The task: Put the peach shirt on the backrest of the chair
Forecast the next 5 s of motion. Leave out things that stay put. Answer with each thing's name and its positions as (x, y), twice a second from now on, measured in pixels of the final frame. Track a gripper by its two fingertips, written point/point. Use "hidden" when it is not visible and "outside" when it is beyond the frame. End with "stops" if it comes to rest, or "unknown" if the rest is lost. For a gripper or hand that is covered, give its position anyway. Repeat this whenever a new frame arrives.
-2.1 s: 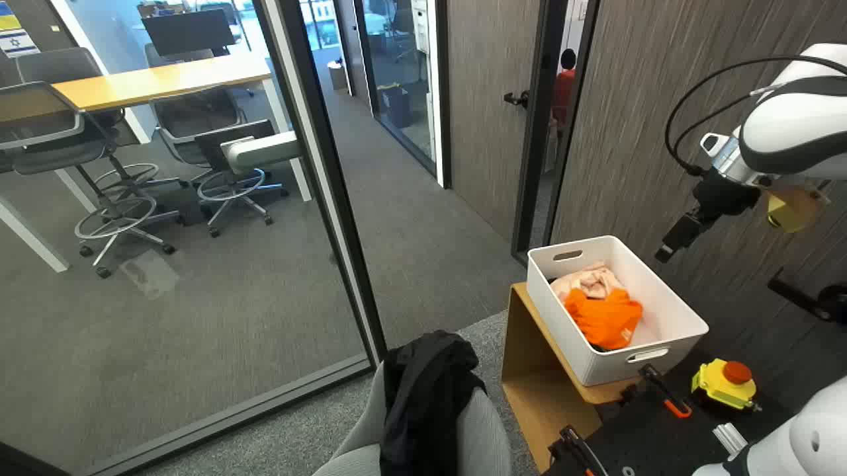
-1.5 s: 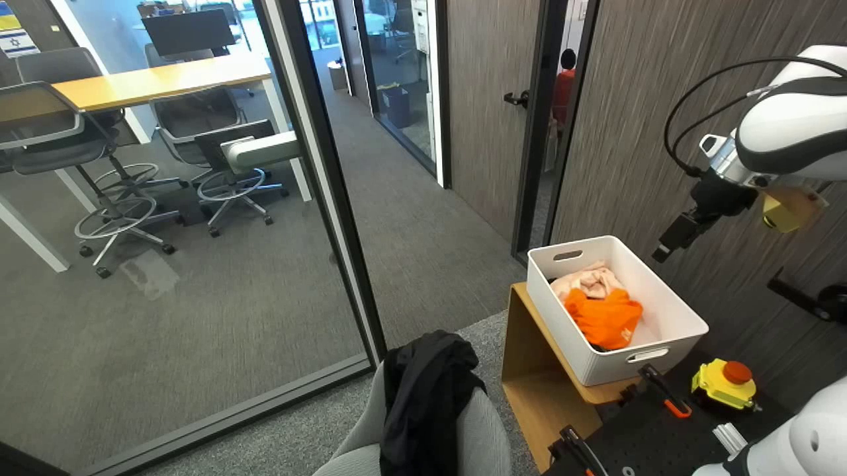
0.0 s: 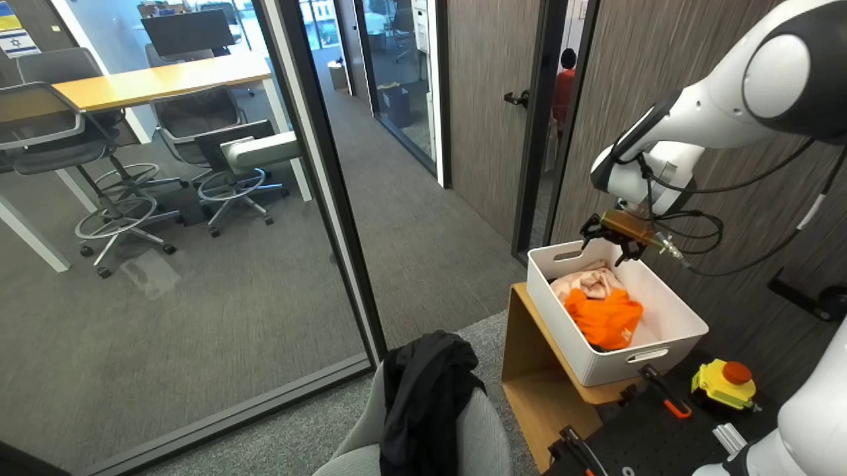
peach shirt: (588, 286) (588, 286) (586, 285) (582, 284) (581, 283) (580, 283) (579, 283) (574, 280) (567, 274) (547, 264) (518, 250)
gripper: (616, 264)/(585, 249) (614, 282)/(587, 265) (608, 286)/(585, 269) (605, 287)/(583, 270) (605, 286)/(583, 268) (602, 285)/(583, 270) (594, 281)/(588, 276) (588, 279)/(585, 277) (568, 266)/(564, 264) (549, 247)/(545, 246) (529, 219)/(526, 219)

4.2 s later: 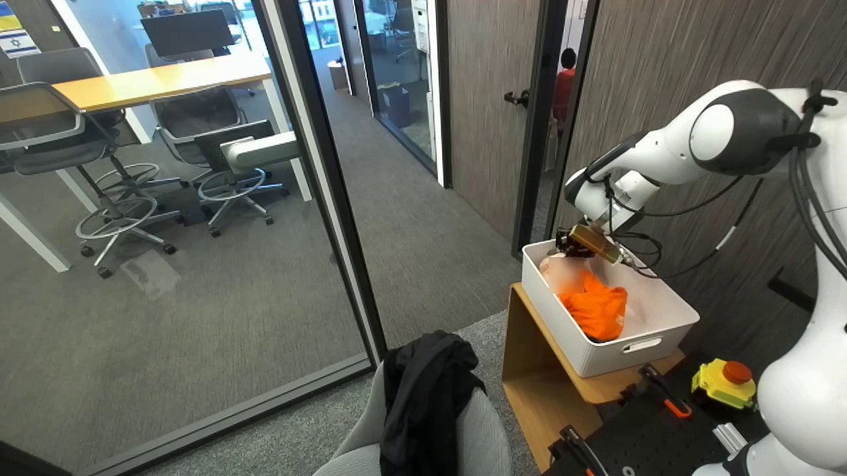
peach shirt: (564, 272) (535, 258) (507, 244) (485, 240) (488, 276) (492, 313) (488, 331) (483, 344) (479, 358) (476, 379) (472, 390)
gripper: (560, 260)/(557, 258) (541, 238)/(538, 236) (518, 206)/(515, 205) (488, 191)/(485, 192) (481, 228)/(481, 230) (495, 277)/(496, 279) (495, 287)/(497, 289) (484, 295)/(488, 297) (477, 318)/(481, 320) (472, 343)/(475, 345) (470, 357)/(472, 359)

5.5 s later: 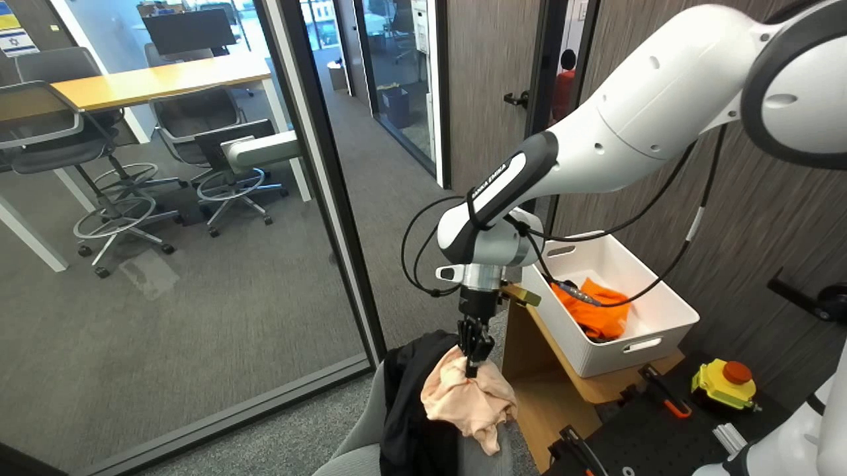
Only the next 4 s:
gripper: (470, 374)/(472, 376) (477, 390)/(479, 392) (473, 391)/(475, 394) (470, 382)/(476, 391) (472, 347)/(483, 366) (503, 303)/(505, 324) (547, 270)/(538, 291) (573, 246)/(548, 265) (636, 235)/(592, 256)

